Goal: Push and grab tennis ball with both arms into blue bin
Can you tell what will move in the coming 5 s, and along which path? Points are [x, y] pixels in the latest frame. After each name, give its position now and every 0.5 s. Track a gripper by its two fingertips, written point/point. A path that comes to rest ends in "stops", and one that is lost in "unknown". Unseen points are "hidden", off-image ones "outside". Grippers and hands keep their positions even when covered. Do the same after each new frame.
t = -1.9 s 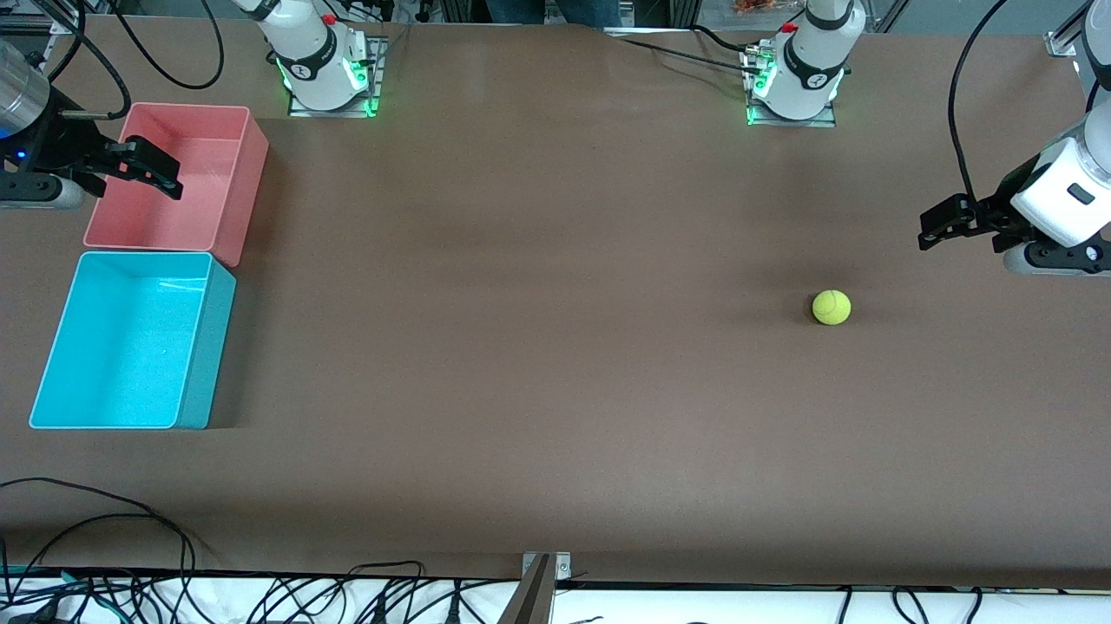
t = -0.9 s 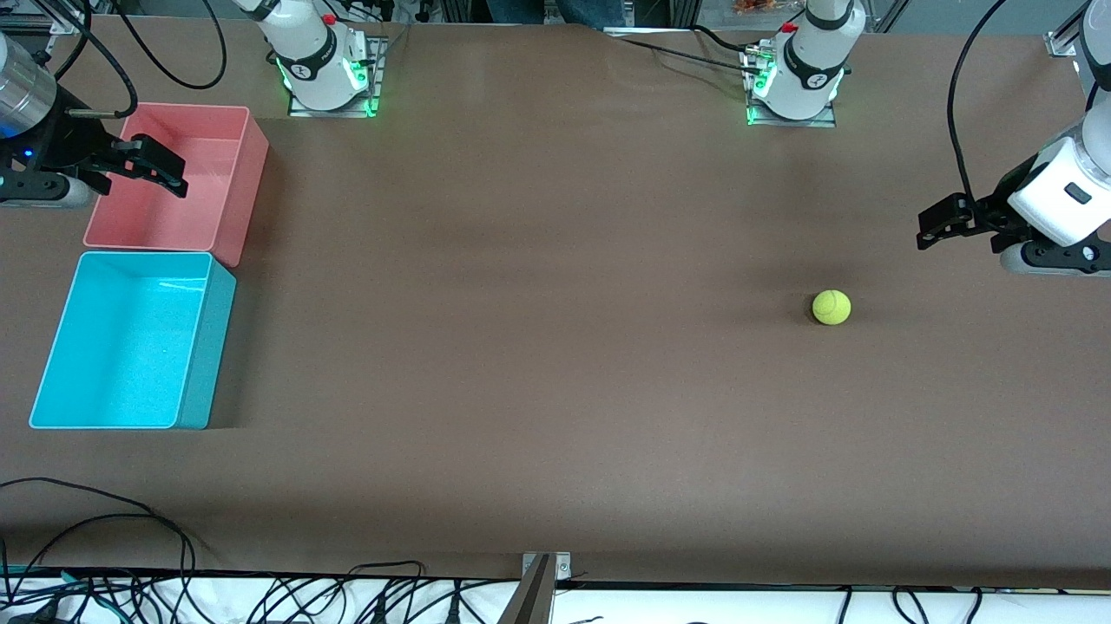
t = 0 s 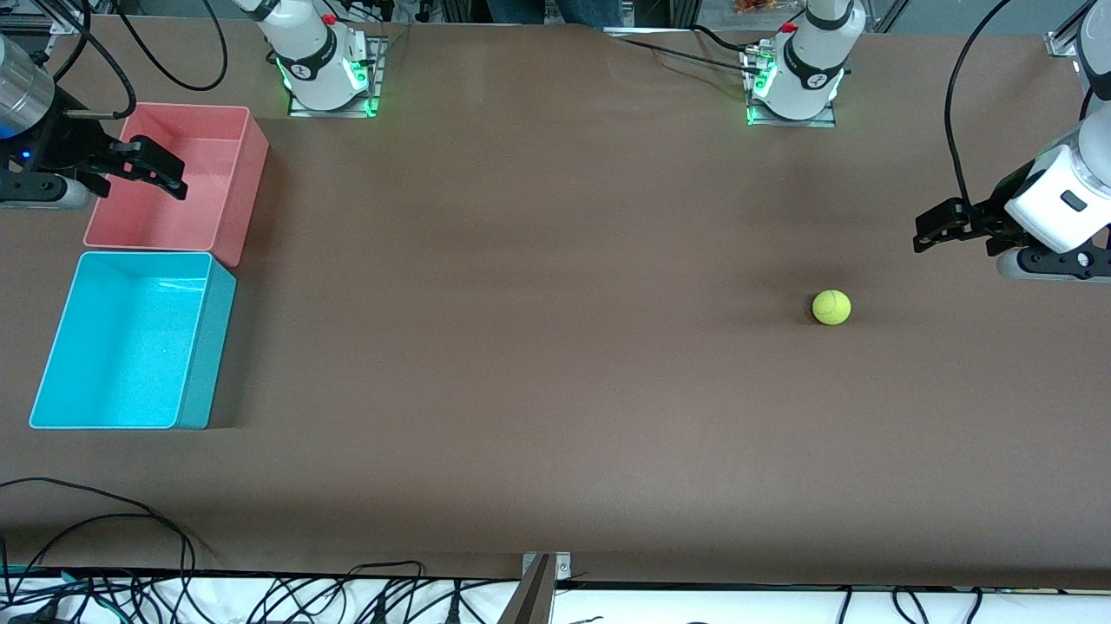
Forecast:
robot's left gripper: [918, 245]/[986, 248] [921, 246]/[988, 249] [921, 246]/[989, 249] [923, 249]/[990, 252] [923, 250]/[989, 252] [923, 250]/[989, 252] [926, 251]/[986, 252] [945, 255]/[958, 254] [963, 256]/[964, 256] [957, 297]/[957, 297] [914, 324]/[914, 324]

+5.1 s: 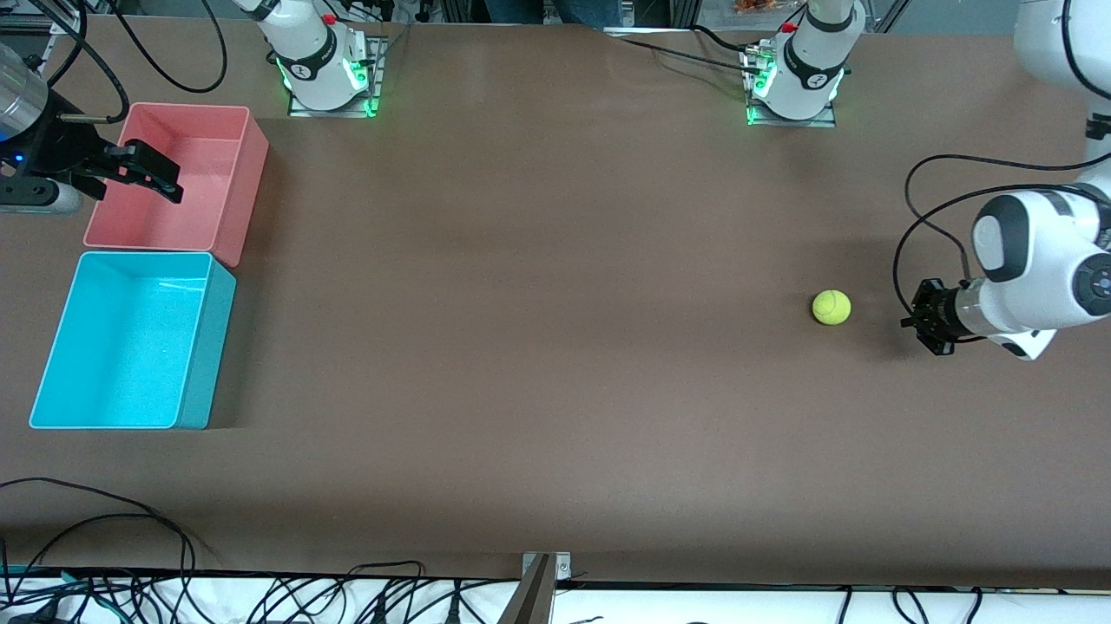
yellow-green tennis ball: [831, 307] [831, 307] [831, 307] [809, 309] [721, 313] [588, 317] [476, 310] [385, 298] [322, 280] [269, 262] [259, 253]
robot's left gripper: [905, 324]/[904, 324] [882, 308]/[882, 308] [917, 303]/[917, 302] [889, 304]/[889, 304] [822, 303]/[822, 303] [894, 307]/[894, 306] [949, 311]/[949, 310] [988, 300]/[989, 299] [981, 285]/[983, 285] [962, 288]/[999, 280] [976, 292]/[1041, 276]
robot's right gripper: [105, 193]/[176, 196] [105, 193]/[176, 196] [105, 193]/[175, 196] [105, 193]/[176, 196] [105, 193]/[176, 196] [105, 193]/[176, 196] [105, 193]/[176, 196] [108, 194]/[178, 197] [135, 204]/[201, 205] [162, 227]/[224, 227] [172, 235]/[233, 235]

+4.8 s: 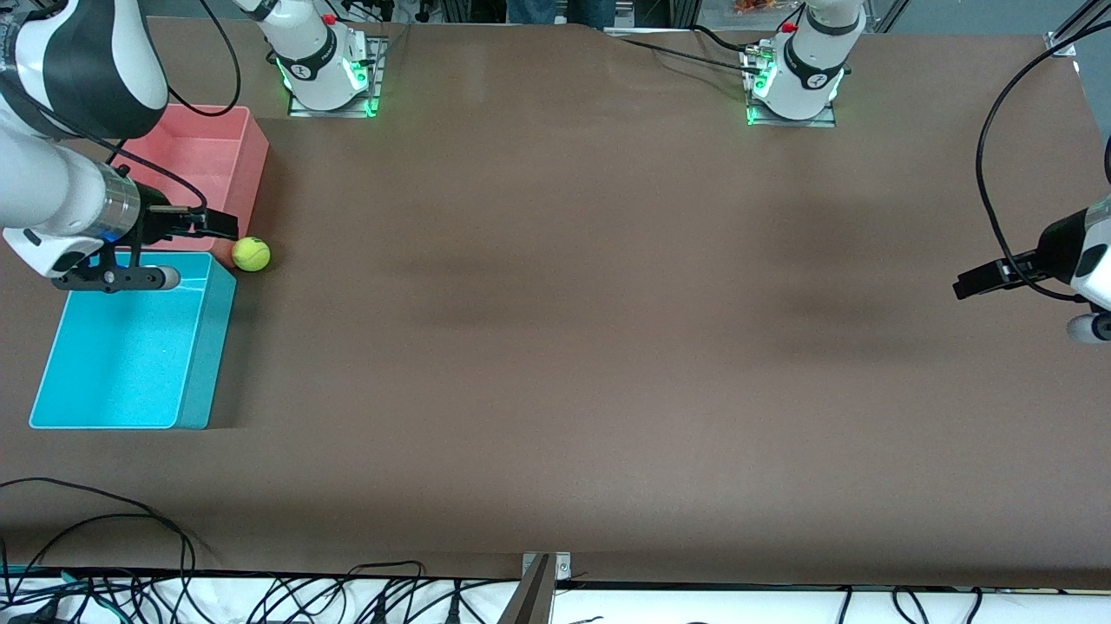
yellow-green tennis ball: [252, 253] [269, 253] [284, 256] [287, 256] [288, 255] [288, 255] [242, 257] [196, 259] [166, 268] [177, 276] [187, 280]
robot's left gripper: [959, 290]/[1022, 276] [982, 292]/[1047, 277] [979, 288]/[1047, 278] [933, 248]/[1000, 243] [946, 248]/[1014, 241] stops
robot's right gripper: [172, 233]/[232, 233] [192, 242]/[250, 241] [233, 247]/[284, 245] [257, 248]/[304, 244] [259, 259]/[304, 255] [269, 257]/[303, 253] [264, 258]/[296, 255] [186, 257]/[226, 253] [146, 272]/[183, 264] [167, 282]/[198, 273] [167, 284]/[203, 273]

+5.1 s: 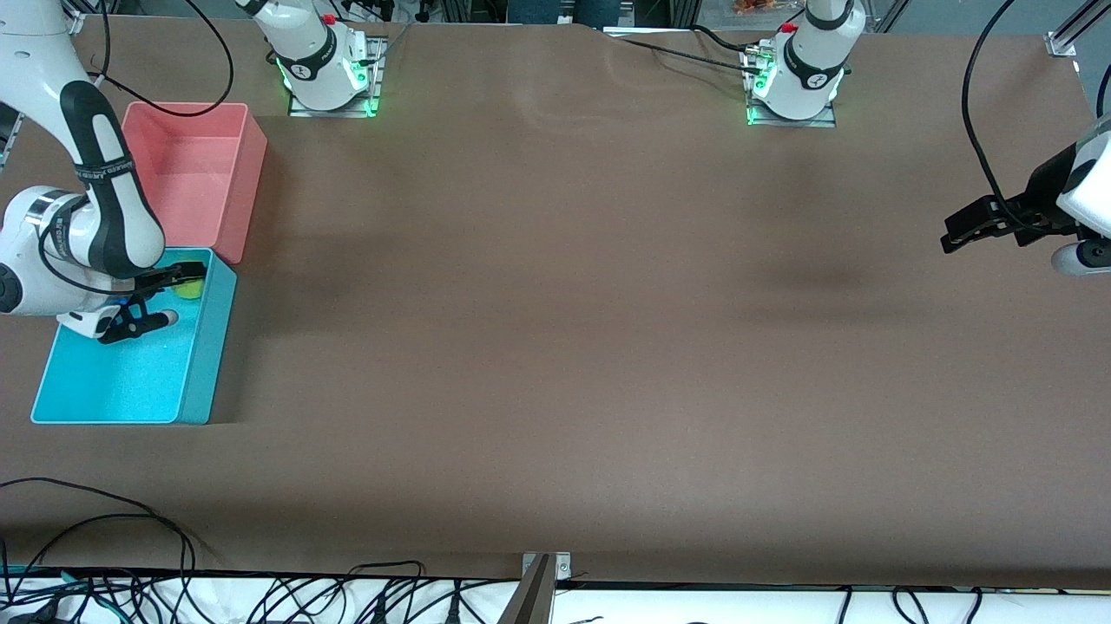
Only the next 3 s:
robot's right gripper: [162, 286]/[203, 274] [122, 282]/[168, 266] [120, 266]/[177, 254] [143, 250]/[209, 242] [120, 227]/[186, 221] [103, 191]/[172, 186] [103, 183]/[172, 181]

